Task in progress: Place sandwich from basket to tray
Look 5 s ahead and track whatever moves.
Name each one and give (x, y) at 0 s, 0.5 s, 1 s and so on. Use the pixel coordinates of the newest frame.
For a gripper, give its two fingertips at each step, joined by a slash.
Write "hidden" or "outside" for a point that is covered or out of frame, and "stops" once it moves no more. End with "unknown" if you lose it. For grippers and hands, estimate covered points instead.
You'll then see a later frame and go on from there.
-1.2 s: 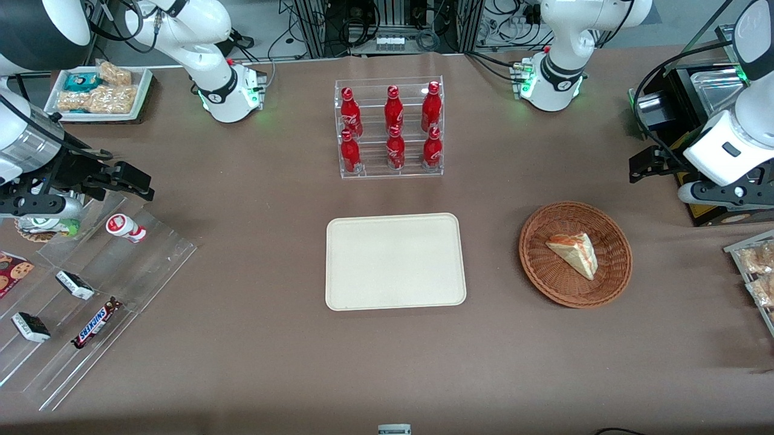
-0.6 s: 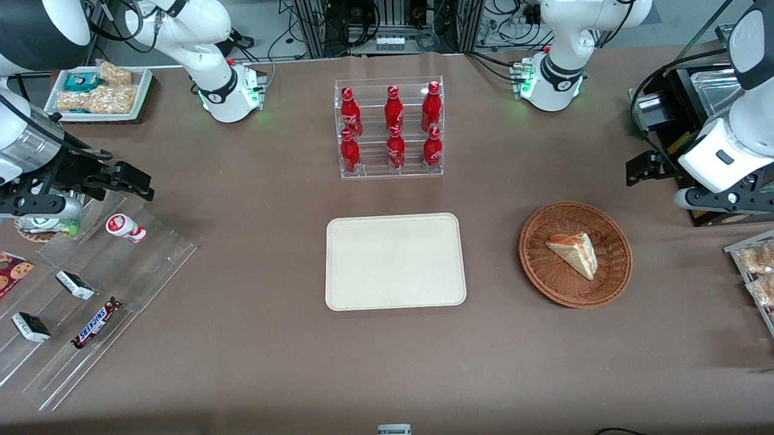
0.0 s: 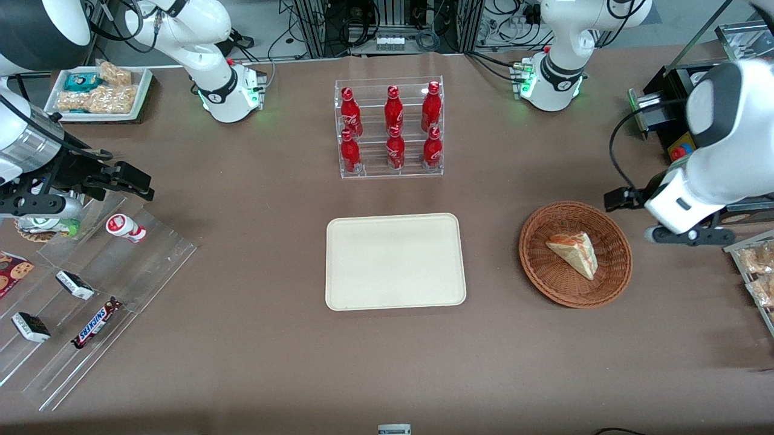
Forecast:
triangular sandwich: (576, 254) (576, 254) (576, 254) (575, 254) (545, 258) (485, 264) (420, 265) (399, 261) stops
gripper: (608, 208)/(652, 209) (582, 234)/(619, 230) (579, 256)/(597, 231) (573, 257)/(582, 235) (568, 254)/(573, 246) (474, 255)/(479, 252) (412, 249)/(417, 248) (392, 249)/(402, 248) (380, 248)/(414, 241) (434, 234)/(473, 221) (527, 234)/(569, 224)

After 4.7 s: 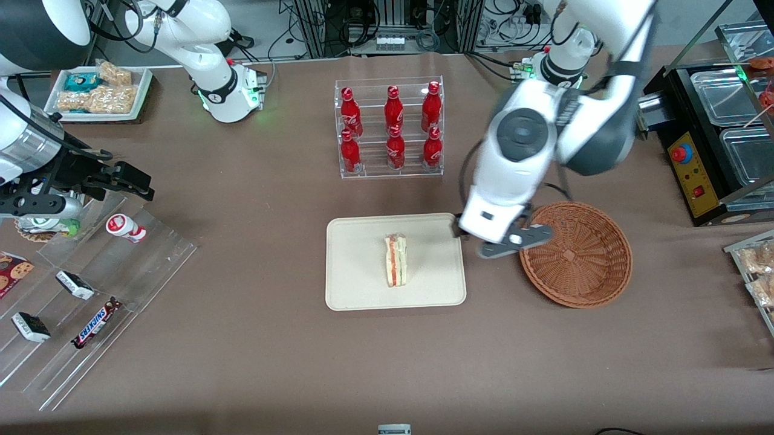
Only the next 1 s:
gripper: (466, 237)/(505, 225) (553, 223)/(596, 216) (610, 194)/(658, 192)

